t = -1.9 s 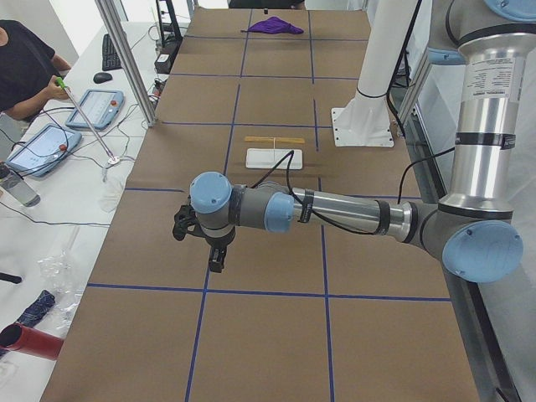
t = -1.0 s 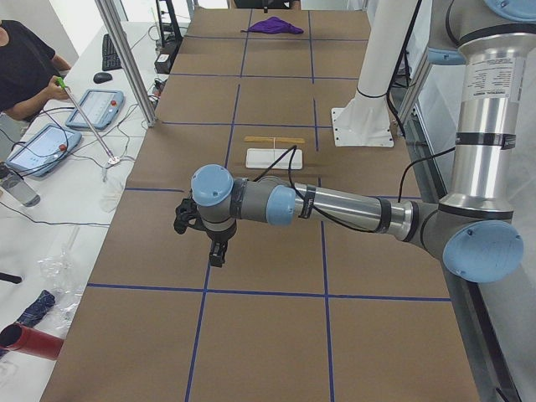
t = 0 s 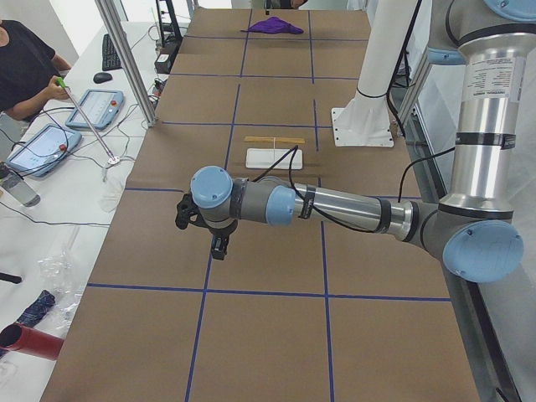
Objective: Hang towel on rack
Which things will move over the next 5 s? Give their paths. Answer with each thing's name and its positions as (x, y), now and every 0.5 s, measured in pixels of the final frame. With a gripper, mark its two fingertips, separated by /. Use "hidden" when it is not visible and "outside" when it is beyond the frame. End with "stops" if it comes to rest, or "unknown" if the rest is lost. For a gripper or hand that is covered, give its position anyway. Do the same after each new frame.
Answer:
purple towel: (273, 26) (273, 26) (273, 26) (273, 26) (273, 26) (273, 26) (273, 26) (273, 26) (273, 26) (269, 26) (249, 27)
robot's right gripper: (268, 17)/(266, 11) (265, 19)/(263, 12) (253, 27)/(252, 20) (253, 32)/(251, 25) (253, 33)/(251, 27) (254, 33)/(253, 28) (254, 33)/(253, 28) (255, 34)/(254, 29) (256, 34)/(255, 30) (252, 32)/(252, 31) (242, 16)/(242, 15)

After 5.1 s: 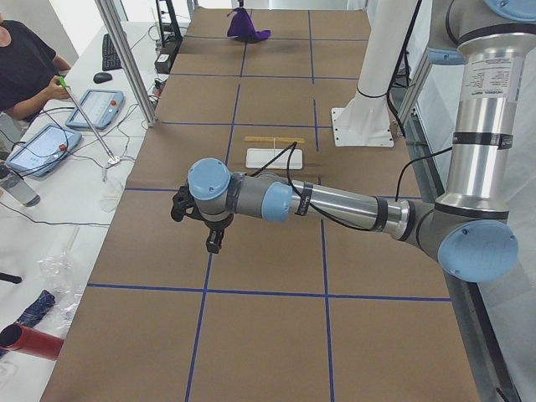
purple towel: (245, 28) (254, 38) (262, 48) (273, 61) (276, 67) (273, 73) (268, 84) stops
robot's left gripper: (217, 245)/(225, 216) (207, 223)/(214, 195) (211, 181)/(211, 155) (223, 138)/(217, 114) (235, 112)/(226, 90) (248, 90)/(236, 71) (261, 73)/(246, 58) (266, 70)/(252, 55) (271, 70)/(258, 57) (270, 68)/(263, 60) (267, 65)/(267, 64)
robot's right gripper: (242, 12)/(242, 11) (250, 6)/(250, 6) (259, 20)/(259, 20) (269, 36)/(268, 36) (272, 48)/(272, 48) (272, 53)/(271, 53) stops

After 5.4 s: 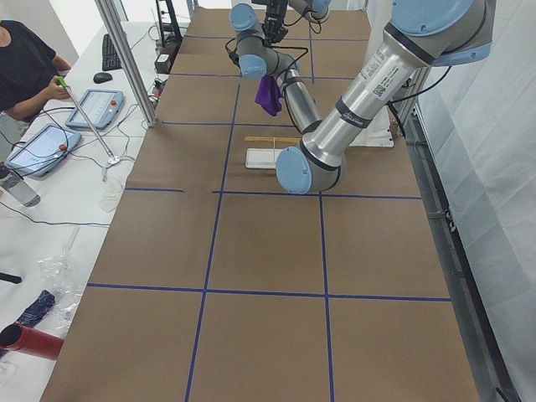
purple towel: (269, 86) (271, 95) (273, 103) (275, 112) hidden hidden hidden (264, 157) stops
robot's left gripper: (267, 65)/(267, 65) (267, 65)/(267, 65) (266, 69)/(265, 69) (271, 89)/(271, 88) (264, 121)/(264, 121) (255, 152)/(255, 152) (254, 165)/(252, 155) (250, 174)/(247, 152) (215, 217)/(224, 194) (199, 261)/(212, 234) (217, 273)/(225, 244)
robot's right gripper: (269, 56)/(267, 55) (273, 54)/(261, 50) (275, 41)/(260, 35) (264, 33)/(253, 26) (259, 35)/(251, 27) (259, 35)/(251, 27) (259, 34)/(251, 26) (256, 29)/(250, 21) (251, 21)/(249, 12) (257, 6)/outside (267, 3)/outside

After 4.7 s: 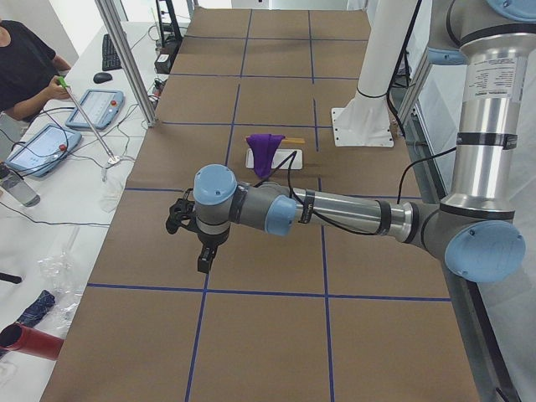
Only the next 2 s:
robot's left gripper: (207, 268)/(217, 240) (219, 275)/(227, 246) (223, 276)/(231, 246) (225, 275)/(233, 246) (223, 267)/(232, 239)
robot's right gripper: (261, 4)/outside (268, 4)/outside (270, 8)/(269, 0) stops

